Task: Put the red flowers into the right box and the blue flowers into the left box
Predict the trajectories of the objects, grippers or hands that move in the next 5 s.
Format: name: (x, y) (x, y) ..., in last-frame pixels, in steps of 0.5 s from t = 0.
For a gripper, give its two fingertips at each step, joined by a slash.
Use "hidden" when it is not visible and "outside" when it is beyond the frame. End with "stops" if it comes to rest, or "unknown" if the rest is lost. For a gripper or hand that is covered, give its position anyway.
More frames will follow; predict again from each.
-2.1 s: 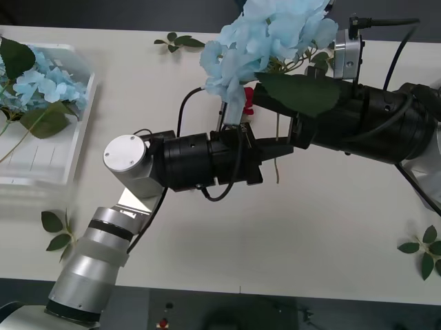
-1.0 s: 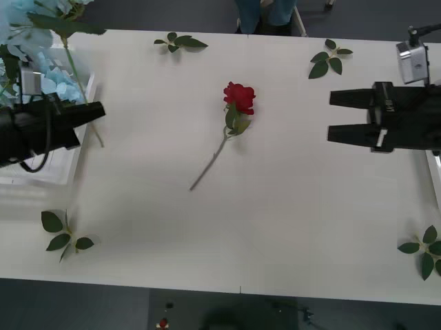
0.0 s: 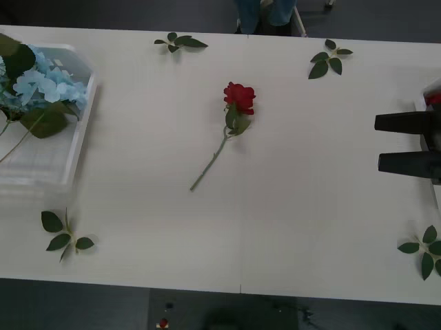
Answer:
blue hydrangea: (2, 48) hidden hidden (6, 74) stops
red rose: (232, 120) (232, 120) (232, 120) (232, 120) (232, 120) (232, 120) (232, 120) (215, 124) (198, 128) (181, 137) (162, 148)
robot's left gripper: outside (1, 102)/outside (125, 96)/(88, 86) (195, 119)/(164, 97) (218, 160)/(191, 141) (230, 167)/(204, 147) (219, 162)/(208, 152) (199, 151)/(199, 151) (184, 153)/(183, 153) (144, 179)/(143, 179) (114, 191)/(111, 190)

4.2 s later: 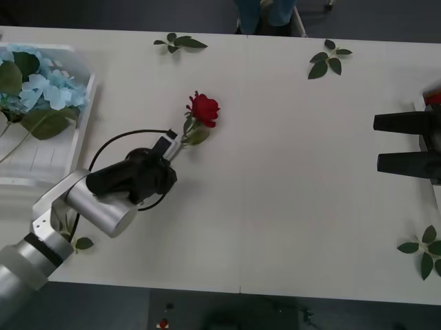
red rose: (192, 130) (173, 141) (155, 152) (141, 161) (141, 161) (143, 154) (146, 145) (141, 122) (132, 79) (156, 54) (209, 54)
robot's left gripper: (169, 163)/(168, 163) (121, 191)/(121, 191) (124, 175)/(112, 167) (143, 157)/(114, 142) (155, 167)/(127, 149) (155, 173)/(127, 154) (153, 161)/(146, 156) (152, 121)/(152, 120) (136, 70)/(136, 70) (175, 4)/(175, 4) (249, 7)/(249, 7)
robot's right gripper: (379, 158)/(375, 123) (380, 155)/(375, 121) (380, 152)/(375, 118) (380, 152)/(375, 118) (380, 152)/(375, 118) (380, 152)/(375, 118) (380, 152)/(375, 118) (380, 152)/(375, 119) (380, 152)/(375, 119) (374, 161)/(363, 127) (331, 161)/(326, 128)

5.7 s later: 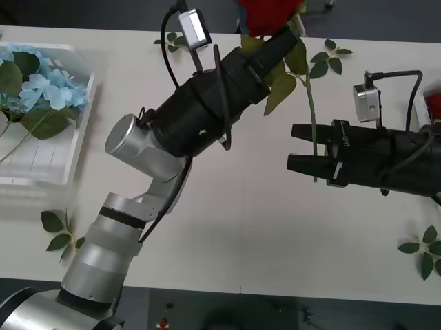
red rose: (284, 55) (284, 53) (284, 52) (300, 48) (394, 42) hidden hidden hidden hidden hidden hidden
robot's left gripper: (294, 29)/(294, 29) (294, 30)/(294, 31) (293, 29)/(290, 30) (238, 49)/(232, 47) (137, 100)/(135, 88) (140, 131)/(140, 109) (154, 130)/(156, 105) (153, 124)/(154, 101) (143, 116)/(141, 95) stops
robot's right gripper: (286, 158)/(290, 130) (275, 156)/(278, 138) (275, 144)/(275, 144) (280, 137)/(280, 137) (400, 121)/(400, 121) outside outside outside (434, 139)/outside (334, 141)/(349, 114) (307, 132)/(314, 98)

